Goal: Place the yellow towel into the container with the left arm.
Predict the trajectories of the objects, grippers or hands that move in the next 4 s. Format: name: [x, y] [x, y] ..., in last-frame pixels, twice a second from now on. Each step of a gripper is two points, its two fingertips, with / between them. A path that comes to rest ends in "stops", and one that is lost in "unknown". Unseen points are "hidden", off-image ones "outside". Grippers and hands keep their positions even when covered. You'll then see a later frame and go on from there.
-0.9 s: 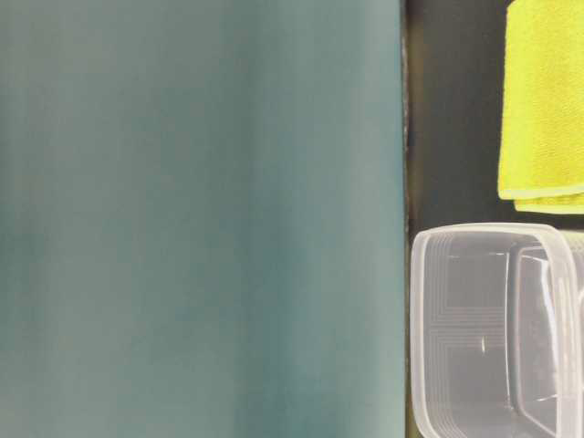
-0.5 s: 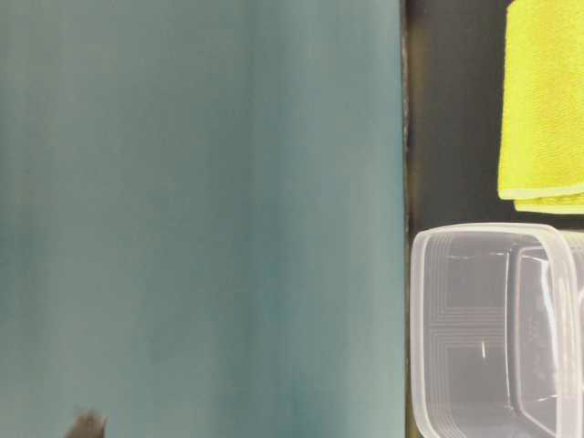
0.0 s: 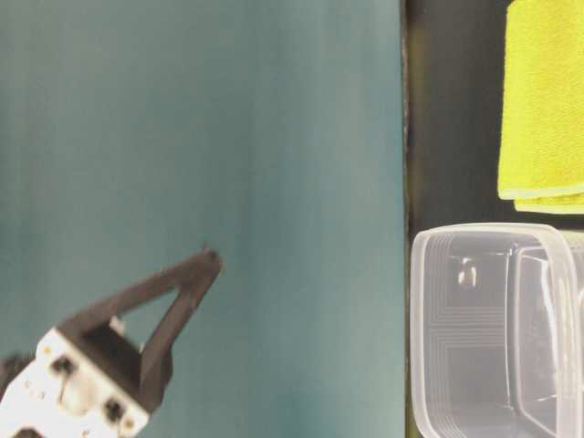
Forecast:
yellow towel: [545, 105] [545, 105] [545, 105] [545, 105] [524, 92] [282, 172] [298, 277] [387, 343] [491, 356]
black robot gripper: [220, 262]/[210, 251] [352, 125]/[342, 122] [461, 89]/[455, 86] [565, 75]/[564, 69] [539, 53]/[532, 53] [278, 183]/[270, 180] [285, 301]/[276, 295] [333, 361]/[320, 350] [353, 357]/[330, 335]

